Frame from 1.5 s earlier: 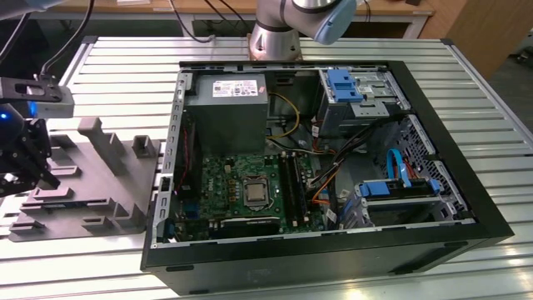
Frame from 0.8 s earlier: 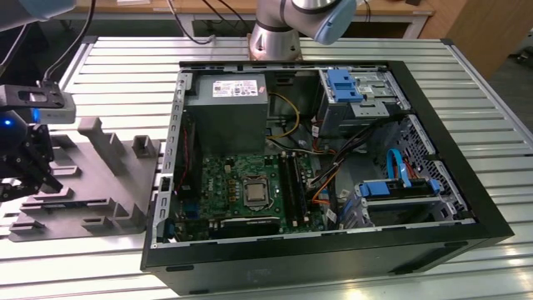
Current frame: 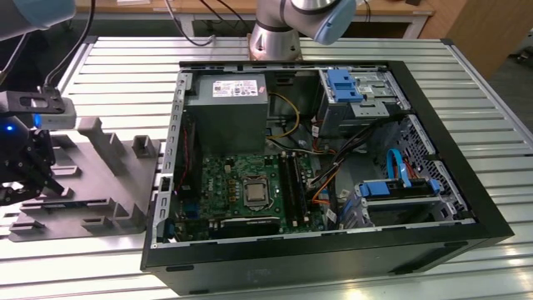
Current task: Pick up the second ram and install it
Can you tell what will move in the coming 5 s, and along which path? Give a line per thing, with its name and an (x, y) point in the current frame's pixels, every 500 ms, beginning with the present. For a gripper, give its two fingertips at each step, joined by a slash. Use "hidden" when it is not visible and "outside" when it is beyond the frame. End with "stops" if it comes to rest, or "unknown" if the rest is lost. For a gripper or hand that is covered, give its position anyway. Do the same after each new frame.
gripper: (68, 200)/(68, 200) (68, 202)/(68, 202) (68, 204)/(68, 204) (67, 205)/(67, 205) (66, 206)/(66, 206) (66, 206)/(66, 207) (66, 205)/(65, 208) (68, 200)/(63, 214) (69, 199)/(64, 213) stops

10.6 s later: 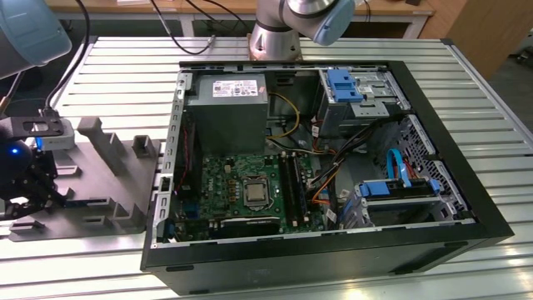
blue RAM stick: (66, 205) (65, 204) (64, 203) (64, 203) (63, 202) (61, 201) (59, 199) (56, 197) (52, 193) (48, 188) (41, 182)
gripper: (71, 209)/(70, 211) (70, 208)/(69, 210) (70, 208)/(69, 210) (70, 208)/(69, 210) (69, 207)/(68, 209) (67, 206)/(67, 208) (65, 204)/(64, 205) (62, 201)/(62, 203) (58, 198)/(57, 200) (53, 193)/(52, 195) (47, 188)/(46, 190)

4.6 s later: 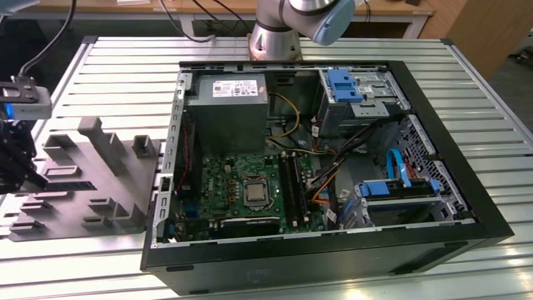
blue RAM stick: (47, 187) (40, 181) (33, 174) (26, 167) (19, 160) (11, 152) (5, 143) (1, 135) (0, 127) (0, 122) (0, 119)
gripper: (52, 192)/(51, 194) (45, 187)/(44, 189) (38, 181)/(37, 183) (30, 174)/(29, 176) (21, 167)/(20, 169) (12, 159)/(11, 161) (5, 152)/(4, 154) outside outside outside outside

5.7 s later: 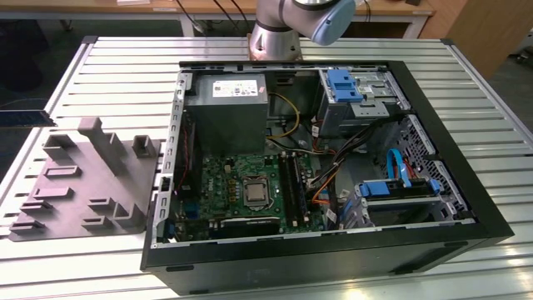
blue RAM stick: (0, 119) (14, 119) (27, 119) (45, 119) (66, 118) (83, 118) (102, 118) (123, 118) (144, 118) (163, 117) (181, 117)
gripper: outside (11, 130)/(10, 132) (31, 130)/(29, 132) (50, 129)/(49, 131) (69, 129)/(68, 131) (88, 128)/(87, 130) (107, 128)/(106, 130) (125, 127)/(124, 130) (144, 127)/(143, 129) (162, 127)/(161, 129) (180, 126)/(179, 128)

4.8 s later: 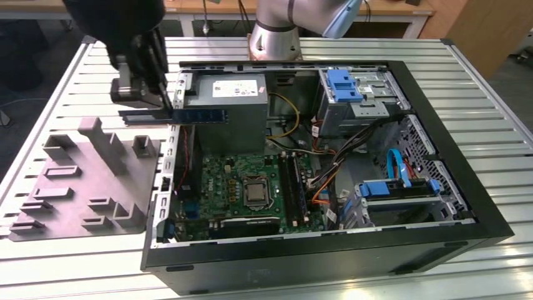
blue RAM stick: (174, 117) (190, 117) (206, 117) (222, 116) (238, 116) (247, 117) (256, 118) (262, 120) (263, 123) (263, 127) (262, 131)
gripper: (173, 127)/(172, 129) (190, 126)/(190, 128) (208, 126)/(208, 128) (225, 125)/(225, 128) (243, 125)/(243, 127) (260, 125)/(260, 127) (262, 125)/(262, 127) (262, 128)/(262, 130) (262, 133)/(262, 135) (262, 137)/(262, 139) (262, 141)/(262, 143)

